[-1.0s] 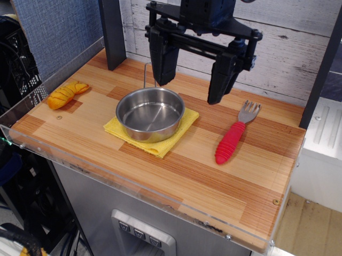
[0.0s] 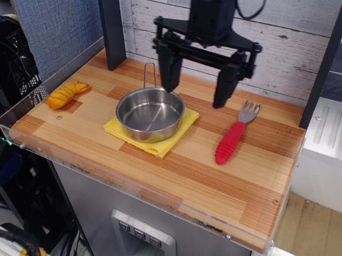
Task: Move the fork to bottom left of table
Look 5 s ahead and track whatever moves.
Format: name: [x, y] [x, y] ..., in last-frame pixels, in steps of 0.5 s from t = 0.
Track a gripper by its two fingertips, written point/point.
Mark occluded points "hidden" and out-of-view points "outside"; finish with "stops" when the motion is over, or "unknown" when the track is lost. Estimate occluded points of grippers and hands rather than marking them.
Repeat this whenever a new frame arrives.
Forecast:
fork with red handle: [236, 133] [236, 133] [236, 133] [236, 133] [236, 133] [240, 135] [224, 119] [169, 79] [91, 61] [86, 79] [80, 90]
black robot gripper: [169, 91]/[218, 108] [180, 103]/[225, 119] [191, 115]/[232, 130] [203, 125]/[240, 139] [216, 134]/[250, 146] [226, 139]/[252, 149] [212, 122]/[231, 129] [159, 81]/[179, 85] [77, 65]/[97, 70] [73, 82]/[90, 88] [67, 92]/[82, 98]

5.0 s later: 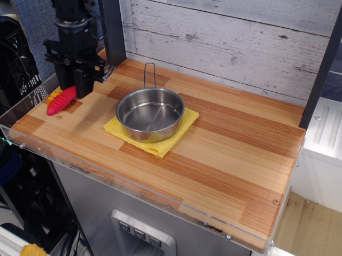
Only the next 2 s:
fork with red handle: [80, 90] [81, 107] [87, 115] stops
black robot gripper: [67, 92]/[82, 98] [67, 109]/[82, 115] [71, 114]/[90, 121] [65, 99]/[95, 107] [59, 73]/[95, 81]

